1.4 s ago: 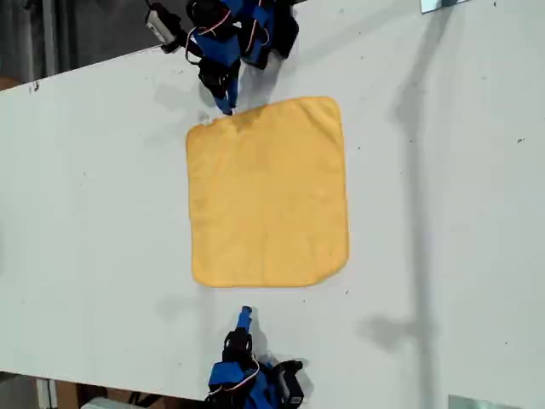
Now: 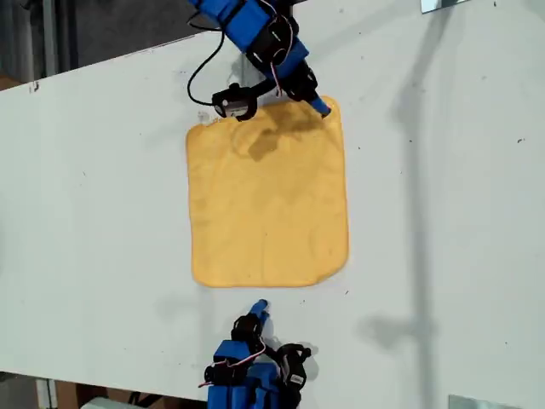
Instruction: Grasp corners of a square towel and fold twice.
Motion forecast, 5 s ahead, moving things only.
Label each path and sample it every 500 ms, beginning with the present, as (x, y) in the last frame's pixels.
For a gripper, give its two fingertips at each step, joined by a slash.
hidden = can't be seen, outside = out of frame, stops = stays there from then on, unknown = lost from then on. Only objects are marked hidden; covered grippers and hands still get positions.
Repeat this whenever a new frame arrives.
yellow towel: (268, 196) (266, 196) (265, 197) (263, 197) (263, 197) (263, 197) (263, 197) (263, 197) (263, 197) (261, 199) (252, 200)
robot's left gripper: (263, 307)/(263, 301) (263, 307)/(263, 301) (265, 308)/(264, 302) (291, 273)/(294, 265) (318, 255)/(322, 245) (322, 262)/(326, 252) (328, 254)/(330, 242) (332, 258)/(330, 243) (341, 260)/(339, 247) (327, 277)/(327, 277) (308, 275)/(308, 275)
robot's right gripper: (309, 89)/(319, 109) (316, 104)/(325, 123) (307, 105)/(310, 111) (308, 102)/(308, 102) (310, 100)/(310, 100) (311, 101)/(311, 101) (312, 103)/(312, 103) (314, 103)/(314, 103) (315, 103)/(315, 104) (316, 105)/(316, 105) (293, 107)/(293, 107)

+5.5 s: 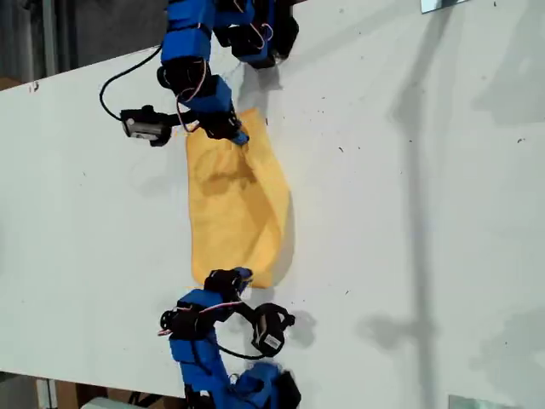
yellow towel: (236, 201) (212, 203) (206, 203) (208, 203) (214, 203) (215, 203) (215, 202) (215, 201) (214, 193) (213, 183) (214, 197)
robot's left gripper: (248, 273)/(248, 273) (173, 284)/(173, 284) (164, 273)/(164, 273) (173, 277)/(173, 277) (203, 280)/(203, 280) (212, 278)/(212, 277) (212, 283)/(212, 271) (214, 300)/(212, 290) (224, 313)/(221, 305) (228, 316)/(224, 308) (228, 318)/(223, 310)
robot's right gripper: (239, 133)/(239, 133) (177, 128)/(177, 128) (166, 139)/(166, 139) (171, 141)/(171, 141) (195, 127)/(195, 127) (207, 124)/(206, 130) (209, 119)/(207, 147) (210, 112)/(208, 142) (211, 112)/(211, 121) (212, 108)/(212, 109) (193, 154)/(193, 155)

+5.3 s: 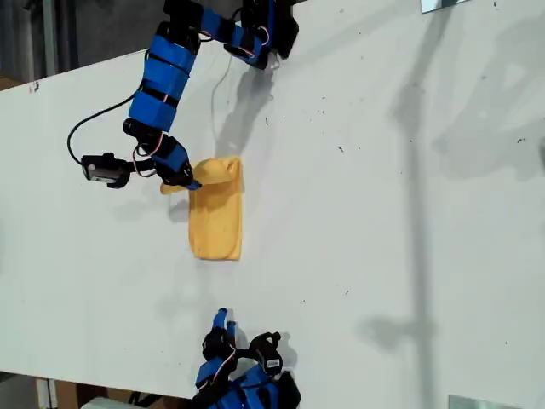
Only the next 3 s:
robot's left gripper: (228, 318)/(223, 310) (227, 318)/(223, 310) (228, 318)/(223, 311) (228, 318)/(223, 311) (227, 320)/(223, 313) (230, 321)/(226, 315) (235, 319)/(235, 315)
robot's right gripper: (193, 181)/(193, 182) (195, 220)/(195, 220) (196, 225)/(200, 240) (178, 199)/(183, 216) (223, 122)/(222, 137) (232, 104)/(226, 121) (238, 101)/(231, 111)

